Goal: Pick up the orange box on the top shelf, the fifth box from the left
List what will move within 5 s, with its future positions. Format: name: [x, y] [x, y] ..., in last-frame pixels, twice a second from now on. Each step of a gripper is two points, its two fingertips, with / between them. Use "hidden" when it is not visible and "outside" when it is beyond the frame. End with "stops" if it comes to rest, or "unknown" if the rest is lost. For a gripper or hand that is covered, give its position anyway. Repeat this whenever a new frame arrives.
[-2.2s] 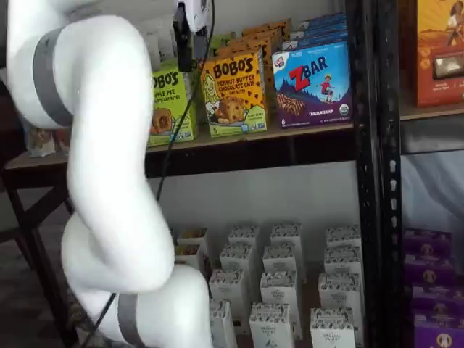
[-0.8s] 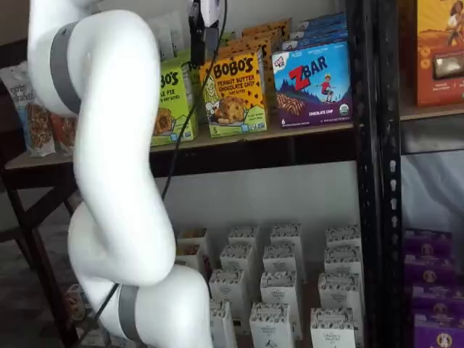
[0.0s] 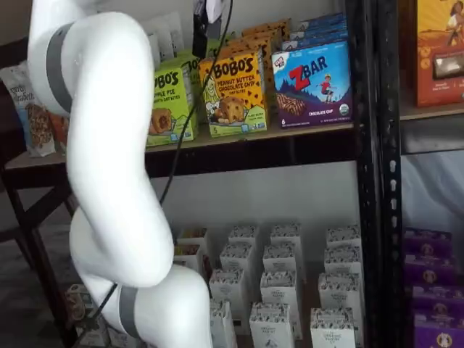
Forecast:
gripper: [200, 54]/[213, 37] [207, 57]/[219, 34] [209, 57]/[220, 32] [213, 57]/[223, 33] [228, 58]/[236, 36] [231, 61]/[239, 41] [235, 65]/[242, 46] [234, 70]/[242, 53] [233, 74]/[241, 59] [230, 78]/[239, 64] [227, 82]/[236, 68]

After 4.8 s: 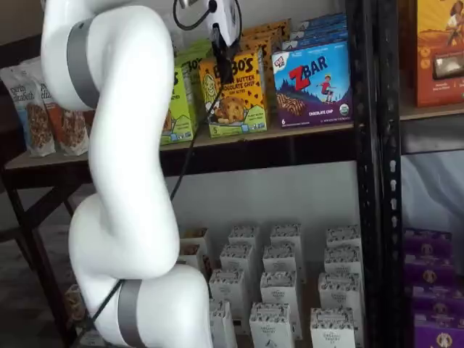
gripper: [228, 81]/[237, 67] [227, 84]/[236, 70] [228, 87]/[238, 73] [230, 87]/[239, 72] [231, 86]/[238, 75] [231, 86]/[237, 76] [230, 86]/[236, 76] [229, 85]/[235, 77] [231, 85]/[234, 80] [230, 84]/[233, 79] [226, 83]/[229, 79]

